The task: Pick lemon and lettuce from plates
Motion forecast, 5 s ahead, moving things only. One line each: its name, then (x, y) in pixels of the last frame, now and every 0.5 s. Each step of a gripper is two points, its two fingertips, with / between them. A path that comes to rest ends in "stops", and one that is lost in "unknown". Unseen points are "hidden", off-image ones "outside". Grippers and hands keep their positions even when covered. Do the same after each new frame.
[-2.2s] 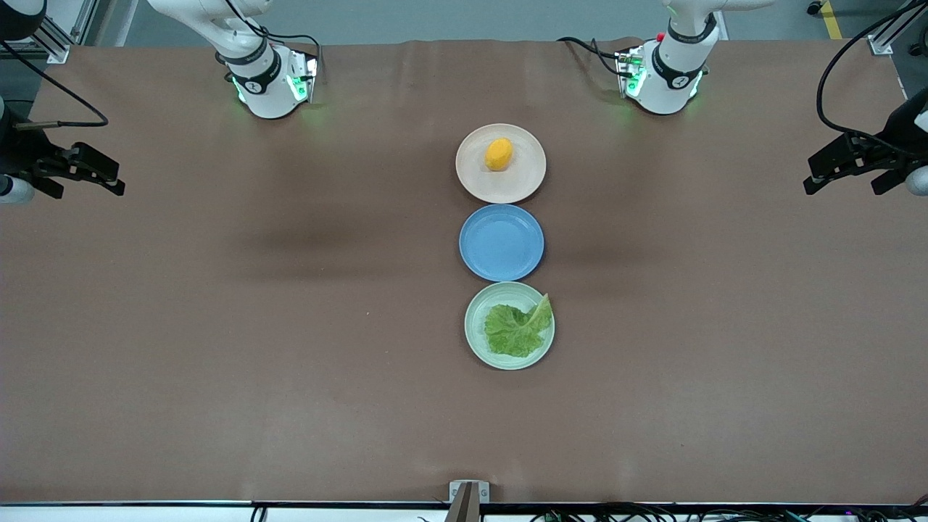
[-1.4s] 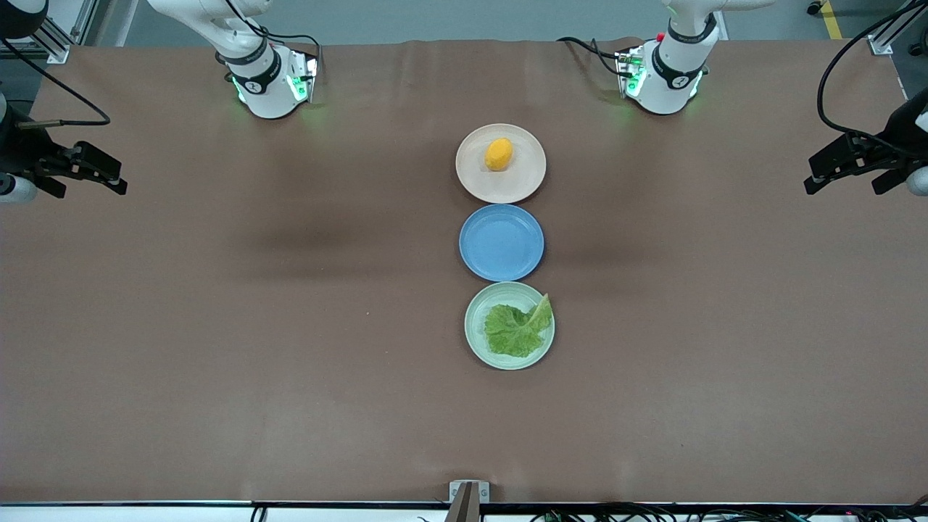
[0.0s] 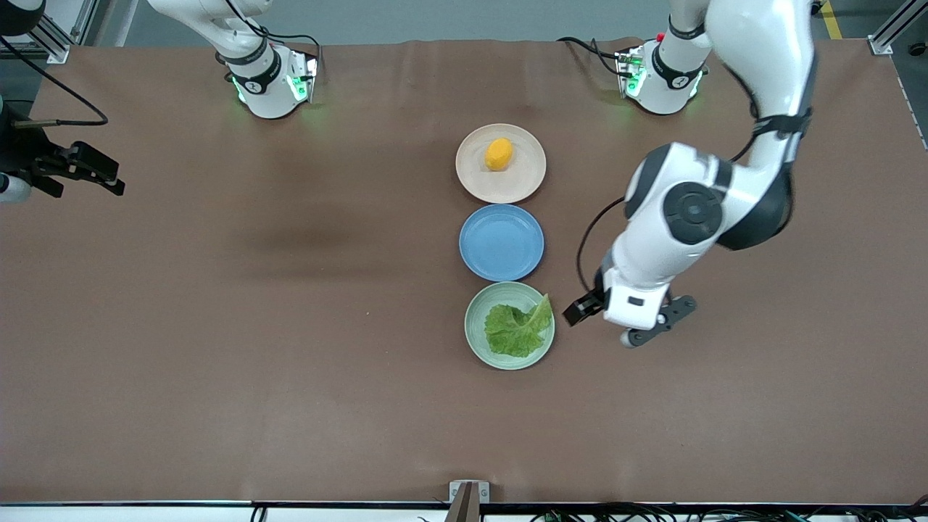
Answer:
yellow lemon: (499, 154) (499, 154) (499, 154) (499, 154) (499, 154) (499, 154) (498, 155) (495, 158) (470, 180) (446, 202) (399, 229)
green lettuce leaf: (518, 328) (518, 328) (518, 328) (518, 328) (518, 328) (518, 328) (518, 328) (521, 327) (559, 320) (597, 313) (634, 303)
robot's left gripper: (575, 319)/(612, 296) (517, 333)/(539, 299) (499, 338)/(520, 308) (496, 333)/(516, 306) (499, 331)/(516, 307) (501, 329)/(515, 308) (504, 324)/(512, 313) (506, 322)/(509, 317) (506, 323)/(508, 321) (556, 311)/(557, 308) (633, 286)/(635, 284)
robot's right gripper: (64, 192)/(120, 190) (111, 222)/(163, 219) (232, 201)/(278, 210) (370, 166)/(410, 183) (443, 153)/(477, 170) (468, 161)/(499, 178) (480, 157)/(510, 172) (483, 150)/(513, 164) (488, 151)/(509, 161) (475, 173)/(496, 182) (385, 228)/(410, 234)

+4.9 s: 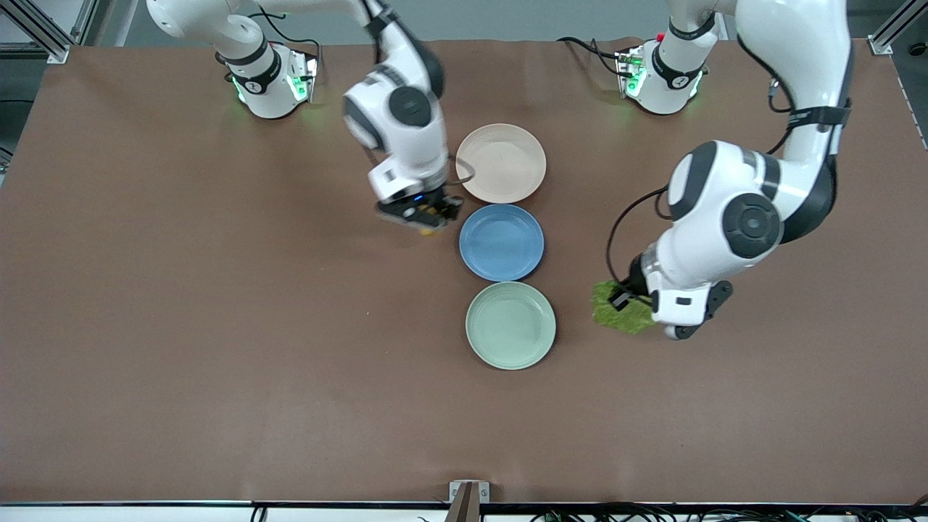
yellow lemon: (428, 219) (319, 257) (274, 266) (251, 265) (253, 262) (258, 263) stops
green lettuce leaf: (625, 307) (661, 291) stops
robot's left gripper: (616, 294)/(618, 291) (661, 274)/(664, 272) (667, 277)/(670, 276) (666, 278)/(669, 278) (664, 280)/(666, 280) (660, 283)/(677, 280) (696, 257)/(737, 252) (752, 221)/(802, 219) (788, 205)/(845, 204) (794, 206)/(851, 205) (797, 207)/(856, 206)
robot's right gripper: (419, 215)/(444, 222) (298, 258)/(324, 261) (240, 270)/(266, 271) (236, 266)/(261, 264) (241, 259)/(265, 257) (245, 263)/(269, 260) (249, 266)/(272, 264) (256, 268)/(279, 265) (247, 270)/(271, 266) (231, 273)/(268, 267) (155, 268)/(200, 262)

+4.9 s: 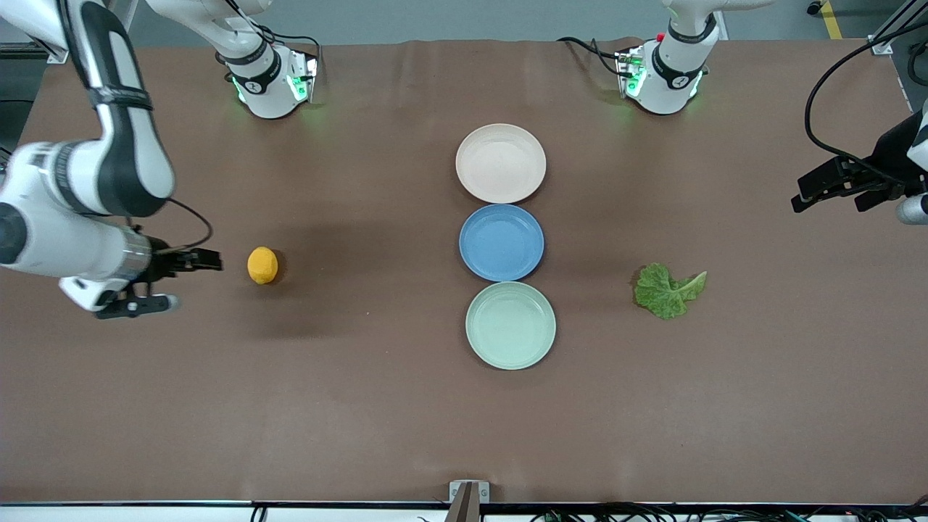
robot's left gripper: (796, 207)/(855, 206) (799, 207)/(858, 206) (799, 207)/(858, 206) (799, 207)/(859, 206) (800, 206)/(859, 206) (799, 203)/(858, 203) (805, 196)/(867, 194) stops
robot's right gripper: (178, 272)/(220, 266) (106, 256)/(157, 251) (71, 254)/(125, 251) (82, 241)/(135, 238) (73, 225)/(128, 222) (58, 203)/(115, 199) (59, 196)/(116, 192) (58, 189)/(116, 184) stops

